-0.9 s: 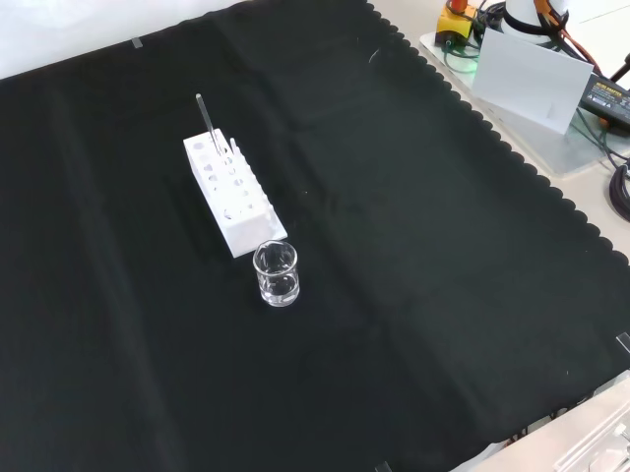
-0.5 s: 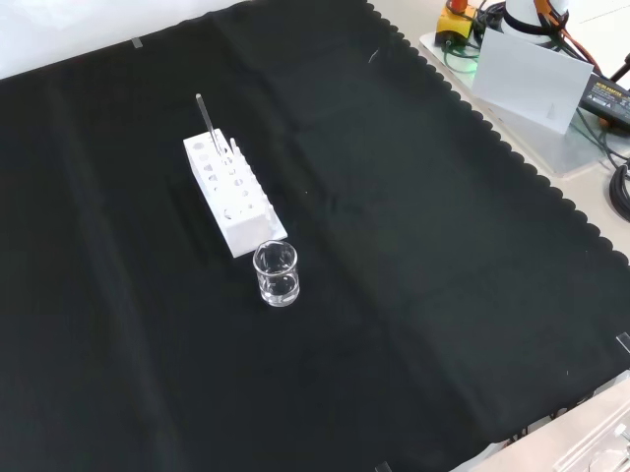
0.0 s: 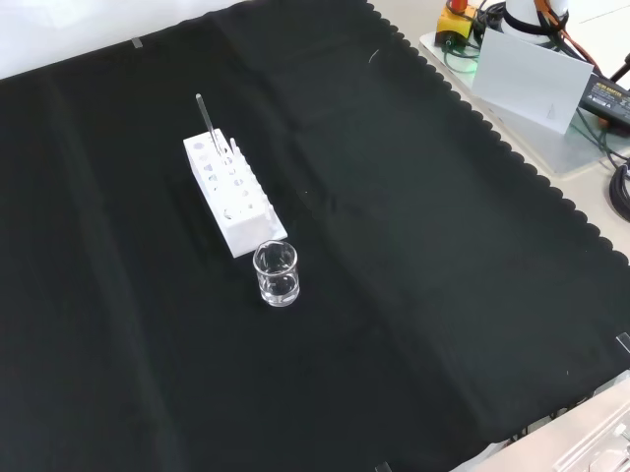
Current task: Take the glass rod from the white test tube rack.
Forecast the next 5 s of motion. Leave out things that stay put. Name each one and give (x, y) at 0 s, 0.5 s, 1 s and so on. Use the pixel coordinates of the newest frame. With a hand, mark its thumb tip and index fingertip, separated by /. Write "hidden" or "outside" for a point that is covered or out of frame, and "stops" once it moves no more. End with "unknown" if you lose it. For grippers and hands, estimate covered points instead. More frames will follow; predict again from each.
white robot hand: outside outside outside outside outside (286, 43)/(207, 32) (260, 75)/(179, 69) (239, 84)/(159, 79) (232, 89)/(157, 89) (224, 93)/(154, 95) (221, 97)/(161, 102)

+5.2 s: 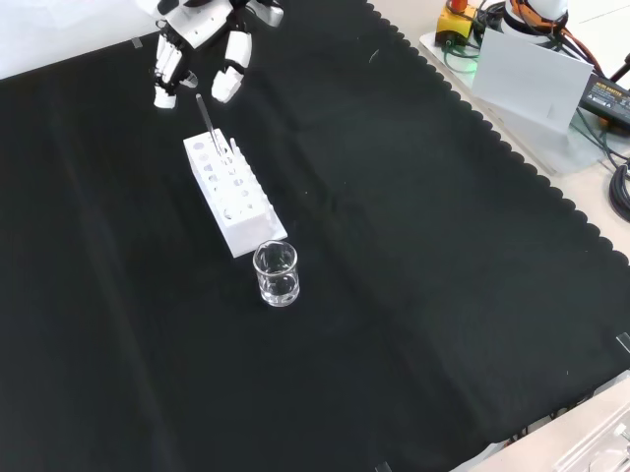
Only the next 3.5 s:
clear glass rod: (217, 146) (217, 146) (216, 145) (215, 133) (214, 122) (213, 110) (209, 95) (218, 81)
white robot hand: (219, 98)/(164, 105) (213, 106)/(172, 113) (209, 111)/(175, 117) (210, 94)/(183, 99) (211, 77)/(190, 81) (212, 60)/(198, 63) (216, 37)/(203, 42) (232, 22)/(219, 24)

